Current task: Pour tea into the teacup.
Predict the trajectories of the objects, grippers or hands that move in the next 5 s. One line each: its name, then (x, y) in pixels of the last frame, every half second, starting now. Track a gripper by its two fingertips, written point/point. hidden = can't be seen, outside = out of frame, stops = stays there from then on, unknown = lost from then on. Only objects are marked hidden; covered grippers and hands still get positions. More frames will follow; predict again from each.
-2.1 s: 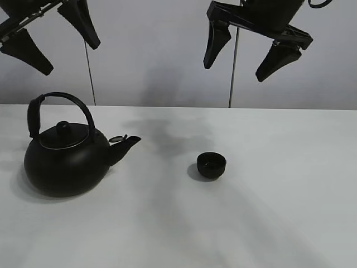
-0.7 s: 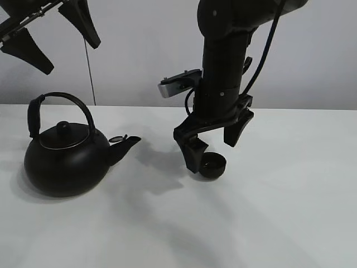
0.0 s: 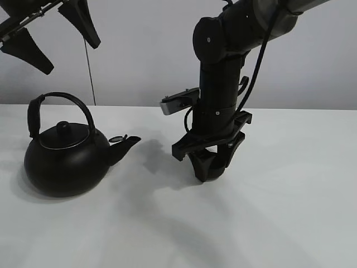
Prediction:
small black teacup: (211, 165) (207, 158) (194, 143) (182, 155) (170, 167) (163, 173) stops
right gripper: (202, 181)/(224, 166) (198, 174)/(219, 160) (185, 160)/(204, 147) (174, 172)/(191, 158) (162, 185)/(179, 169) (155, 191)/(174, 172) (154, 190)/(179, 164) (152, 189)/(184, 157) (190, 145)/(226, 121) outside outside

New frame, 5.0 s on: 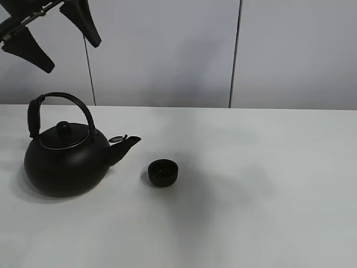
left gripper: (51, 70)/(98, 45) (51, 70)/(98, 45) (51, 70)/(98, 45) (51, 70)/(98, 45) (51, 70)/(98, 45) outside outside (35, 75)/(38, 67) (35, 131)/(42, 120) (40, 127)/(47, 115) (43, 129)/(50, 118)

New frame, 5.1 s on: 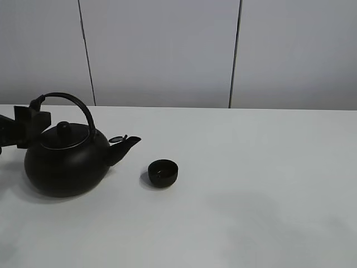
black teapot: (70, 153) (70, 153) (70, 153) (64, 152) (65, 154) (71, 153) (76, 148) (83, 142) (96, 141) stops
left gripper: (43, 130)/(50, 118) (53, 131)/(57, 121) (51, 122)/(55, 115) (48, 131)/(45, 118) (49, 132)/(46, 118) (52, 129)/(52, 117) (59, 124)/(61, 112) (67, 117)/(70, 106) (82, 116)/(84, 105) (84, 117)/(86, 104) (84, 116)/(86, 102)

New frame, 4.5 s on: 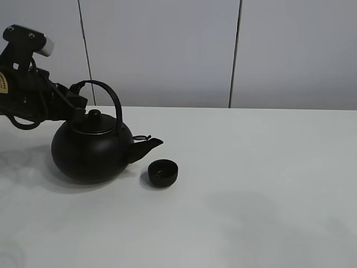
black teapot: (96, 141) (96, 139) (95, 137) (95, 139) (96, 140) (97, 141) (99, 142) (104, 140) (102, 140) (101, 140) (98, 137)
left gripper: (84, 117)/(86, 104) (84, 116)/(86, 102) (84, 115)/(86, 101) (85, 116)/(88, 101) (86, 118)/(89, 103) (88, 119)/(91, 103) (90, 119)/(93, 104) (97, 118)/(100, 102) (95, 118)/(98, 102) (94, 118)/(97, 102) (89, 114)/(92, 100)

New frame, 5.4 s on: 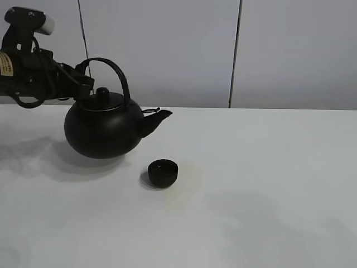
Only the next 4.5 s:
black teapot: (107, 117) (93, 123) (80, 146) (73, 159) (69, 159) stops
left gripper: (90, 93)/(93, 84) (71, 100)/(75, 90) (59, 124)/(62, 110) (54, 138)/(56, 120) (49, 138)/(52, 119) (48, 129)/(60, 113) (39, 142)/(53, 128) (27, 109)/(36, 102) outside outside

